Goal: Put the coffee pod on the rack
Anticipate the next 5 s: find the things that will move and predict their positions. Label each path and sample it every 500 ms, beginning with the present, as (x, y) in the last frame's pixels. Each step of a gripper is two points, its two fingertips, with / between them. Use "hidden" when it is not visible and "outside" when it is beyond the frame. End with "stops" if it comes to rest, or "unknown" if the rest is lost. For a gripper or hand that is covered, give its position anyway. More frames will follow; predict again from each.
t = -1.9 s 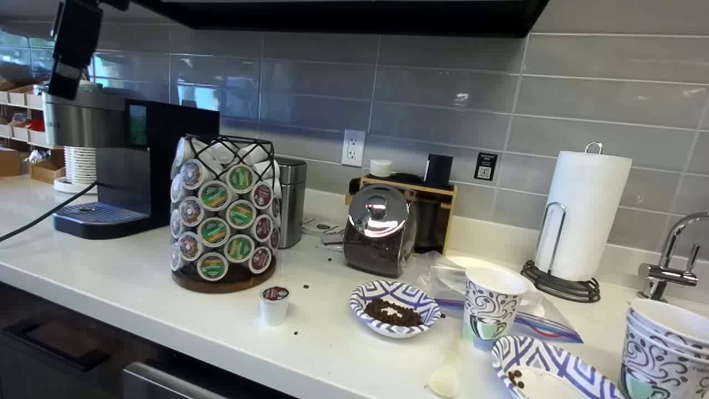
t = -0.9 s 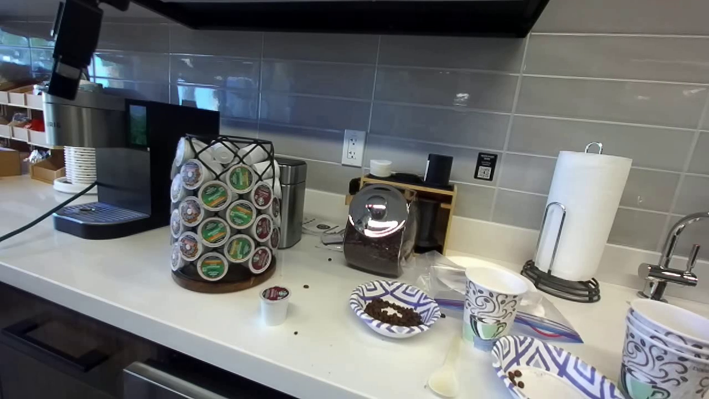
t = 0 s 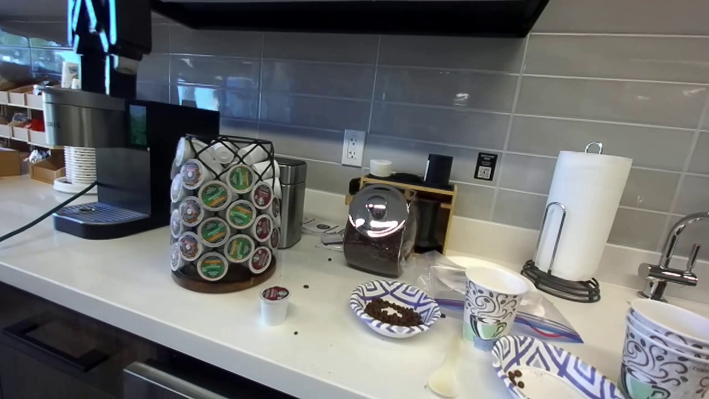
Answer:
gripper: (122, 98)/(95, 92) (145, 107)/(106, 98) (147, 108)/(108, 99) (191, 146)/(134, 130) (239, 205)/(170, 188) (238, 211)/(168, 193) (263, 236)/(194, 221) (286, 275)/(220, 263) (302, 292)/(240, 283) (304, 298)/(247, 287) (303, 301)/(250, 290)

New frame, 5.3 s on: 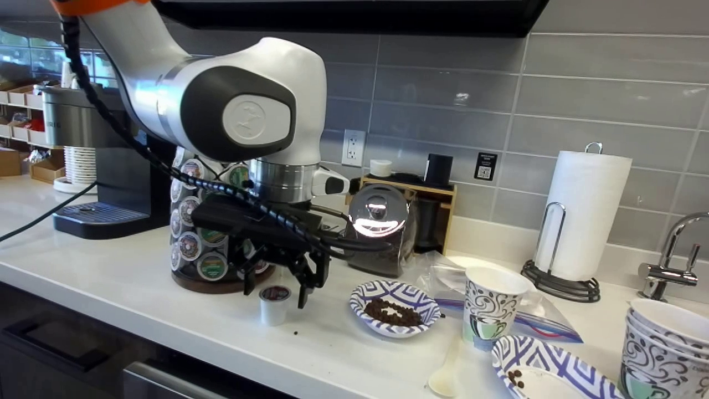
white coffee pod with dark red lid: (275, 305) (275, 305) (275, 305) (275, 305) (274, 305) (277, 280) (282, 251) (274, 206) (273, 183) (274, 182) (284, 165)
gripper: (300, 303)/(251, 292) (298, 304)/(251, 293) (295, 305)/(252, 295) (295, 303)/(252, 293) (289, 301)/(259, 294) (290, 300)/(262, 293) (298, 257)/(272, 244) (289, 212)/(265, 190) (285, 189)/(263, 161) (288, 192)/(267, 164) (296, 176)/(279, 146)

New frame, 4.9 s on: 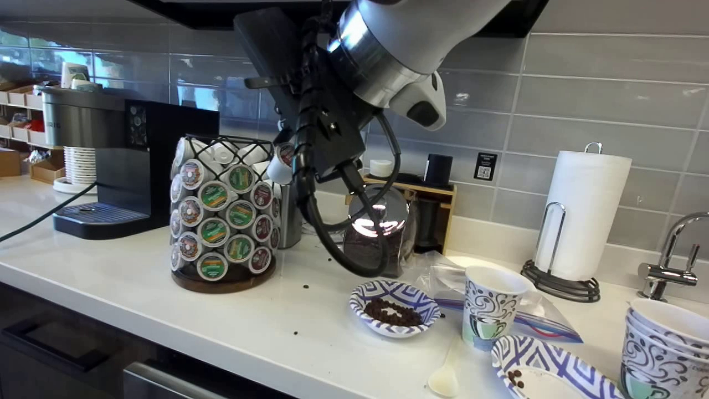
white coffee pod with dark red lid: (284, 165) (287, 162) (282, 161) (278, 159) (279, 158) (274, 158) (271, 159) (266, 159) stops
gripper: (296, 178)/(279, 148) (296, 178)/(283, 147) (289, 174)/(281, 143) (283, 176)/(277, 146) (282, 174)/(278, 145) (277, 173)/(275, 144) (274, 175)/(274, 147) (269, 174)/(271, 146) (265, 176)/(267, 149) stops

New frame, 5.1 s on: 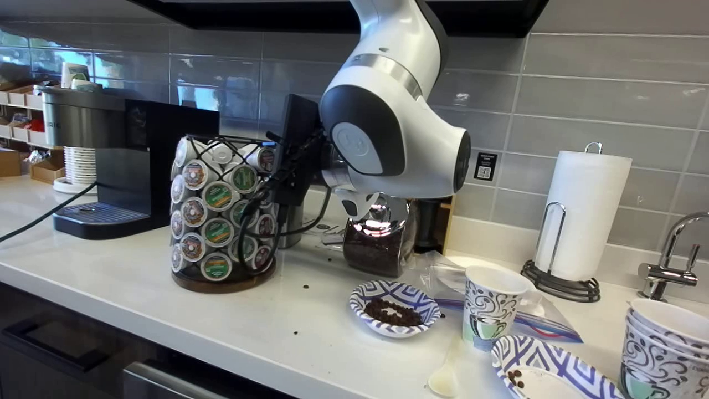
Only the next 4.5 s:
gripper: (259, 175)/(264, 149) (258, 175)/(263, 149) (258, 175)/(263, 149) (258, 175)/(263, 149) (258, 175)/(263, 148) (255, 184)/(264, 138) (259, 182)/(267, 135) (264, 182)/(261, 131) (280, 182)/(252, 131) (306, 165)/(259, 127)

